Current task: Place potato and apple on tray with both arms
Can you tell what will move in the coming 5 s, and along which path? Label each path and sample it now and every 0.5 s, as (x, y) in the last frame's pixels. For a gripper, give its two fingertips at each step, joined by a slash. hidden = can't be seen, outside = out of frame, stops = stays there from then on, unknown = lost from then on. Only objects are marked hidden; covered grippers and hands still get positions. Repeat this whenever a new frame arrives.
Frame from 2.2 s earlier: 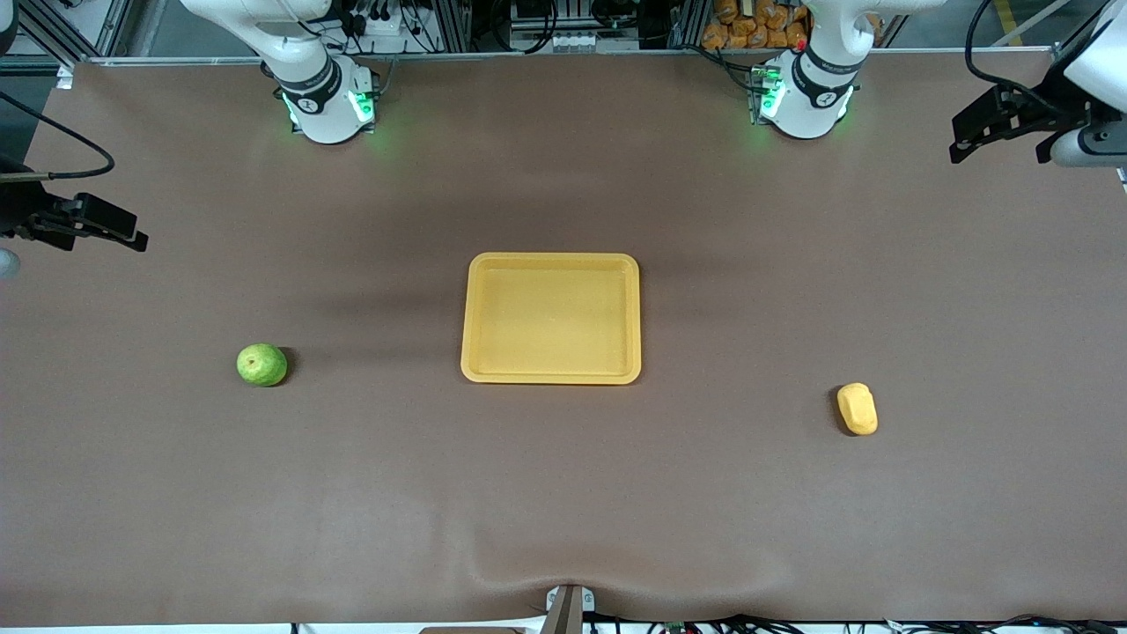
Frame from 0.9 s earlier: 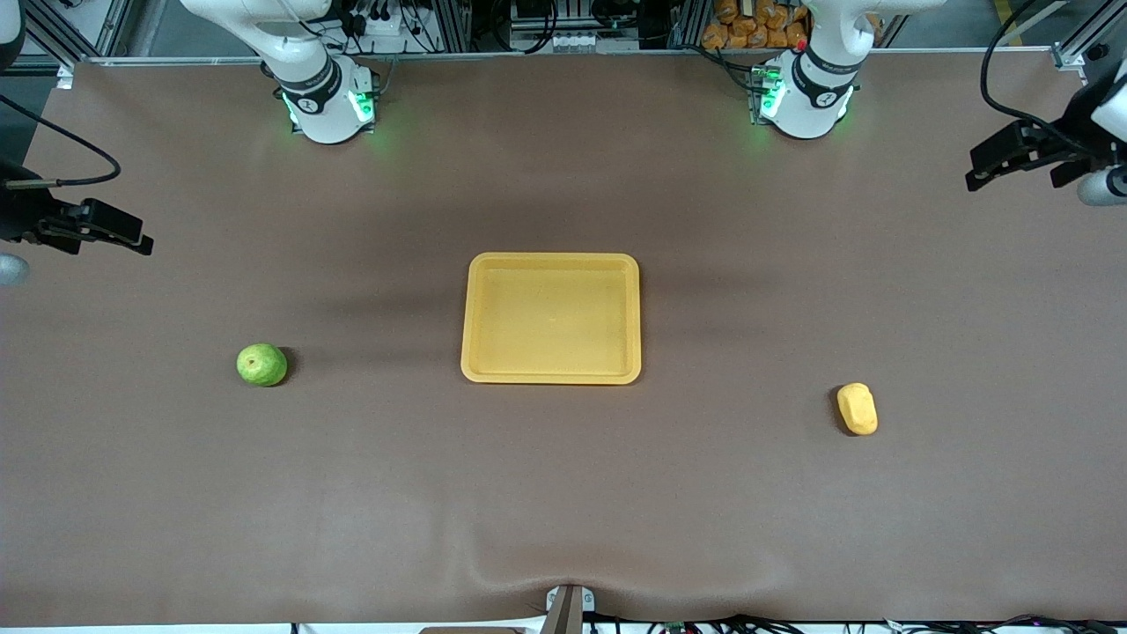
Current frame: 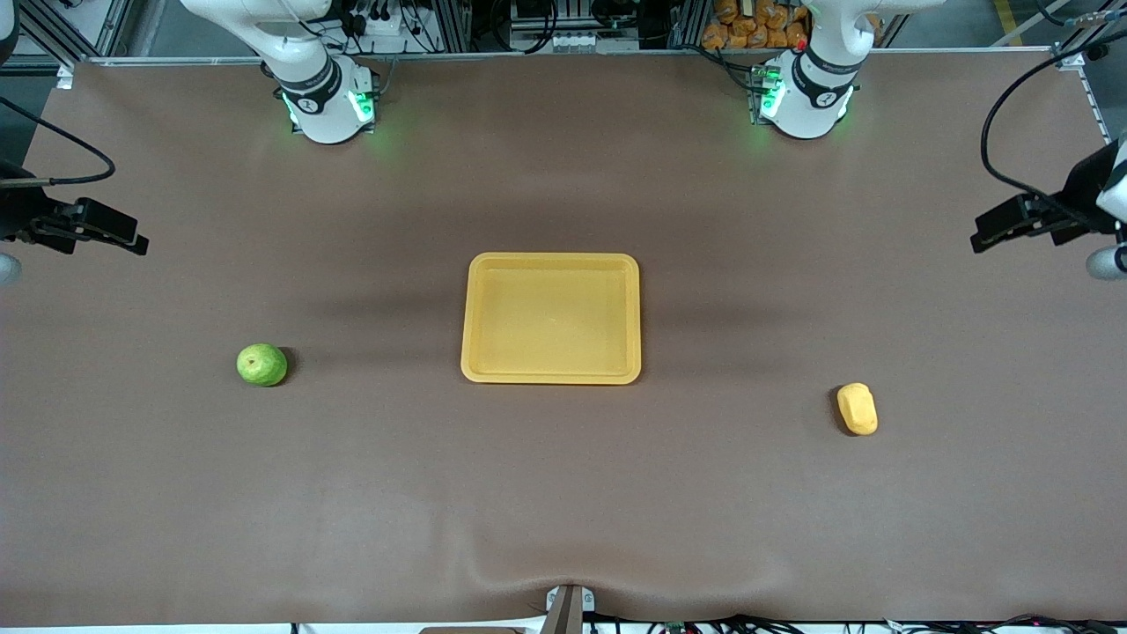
yellow potato: (856, 409) (856, 409) (856, 409) (856, 409) (856, 409) (856, 409) (856, 409) (857, 409) (858, 410) (858, 409) (824, 390)
robot's left gripper: (983, 252)/(1059, 243) (966, 314)/(1037, 305) (941, 347)/(1008, 339) (914, 364)/(973, 354) (880, 396)/(931, 382) (859, 411)/(903, 395) (850, 412)/(892, 397) (854, 413)/(882, 403) (857, 413)/(879, 405) (854, 415)/(877, 408) (815, 394)/(840, 388)
robot's right gripper: (78, 247)/(144, 248) (60, 288)/(123, 293) (24, 402)/(90, 410) outside/(69, 505) (80, 473)/(148, 476) (127, 448)/(188, 456) (186, 403)/(240, 410) (232, 363)/(278, 365) (245, 345)/(289, 346) (237, 360)/(281, 361) (238, 366)/(276, 367)

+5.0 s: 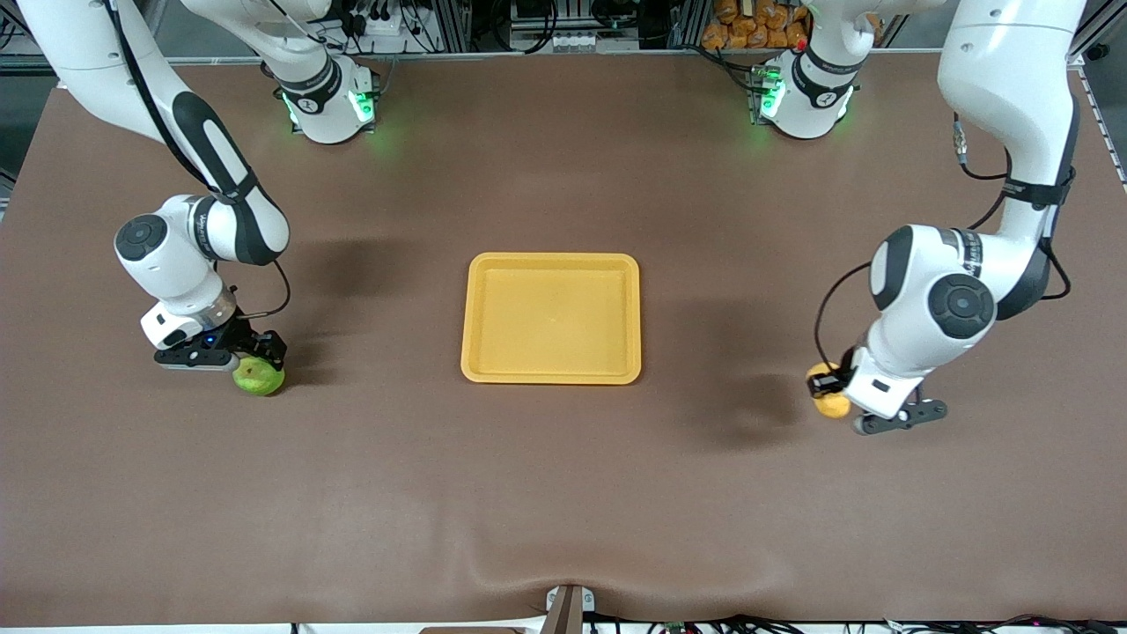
green apple: (259, 373) (241, 386) (271, 374) (322, 350) (395, 316) (456, 302) (485, 300) (493, 301) stops
yellow potato: (829, 391) (721, 368) (648, 341) (610, 324) stops
robot's left gripper: (819, 395)/(844, 389) (718, 371)/(744, 366) (640, 344)/(666, 341) (599, 322)/(625, 321) (604, 327)/(628, 326) (602, 330)/(638, 327) (647, 371)/(701, 368) (745, 354)/(809, 347) (855, 338)/(918, 320) (910, 314)/(980, 303) (949, 302)/(1026, 295)
robot's right gripper: (238, 366)/(276, 366) (218, 382)/(261, 374) (245, 381)/(287, 361) (297, 357)/(333, 331) (373, 331)/(394, 295) (465, 309)/(469, 271) (477, 322)/(471, 286) (489, 320)/(478, 280) (480, 331)/(468, 290) (413, 371)/(403, 329) (297, 417)/(301, 366)

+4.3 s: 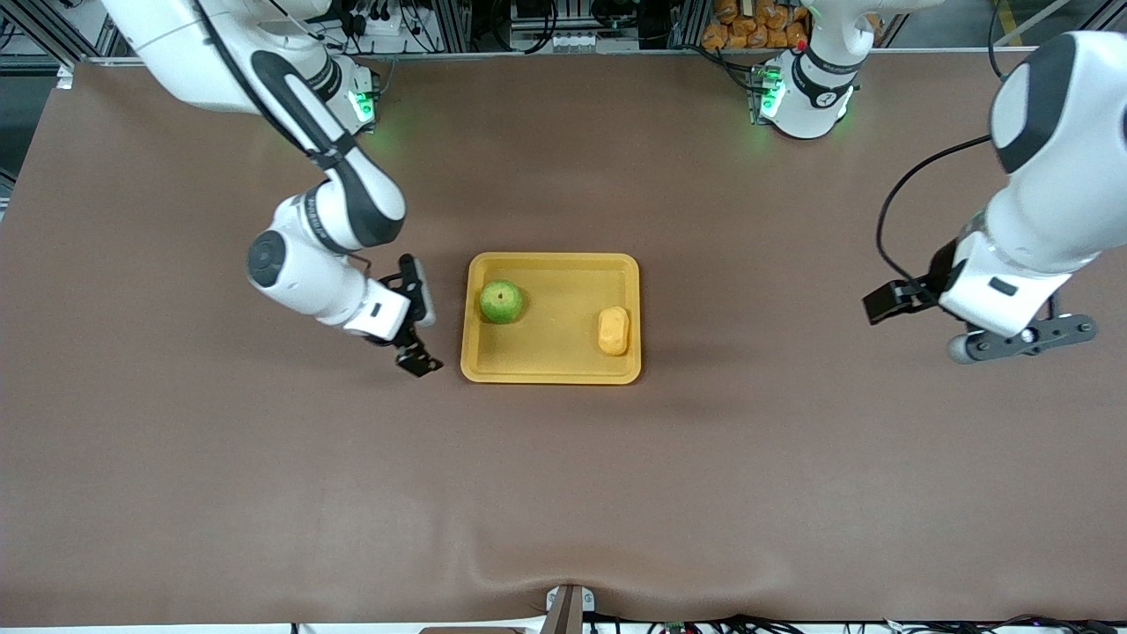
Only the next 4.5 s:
robot's left gripper: (881, 322)/(948, 308) (948, 307)/(1023, 300) (950, 288)/(1028, 282) (956, 273)/(1036, 267) (962, 229)/(1045, 224) (970, 197)/(1049, 193) (962, 187)/(1041, 186) stops
robot's right gripper: (438, 364)/(427, 323) (338, 400)/(335, 351) (245, 430)/(264, 374) (154, 353)/(195, 293) (116, 283)/(171, 242) (107, 221)/(172, 204) (87, 221)/(153, 218) (72, 219)/(138, 220) stops

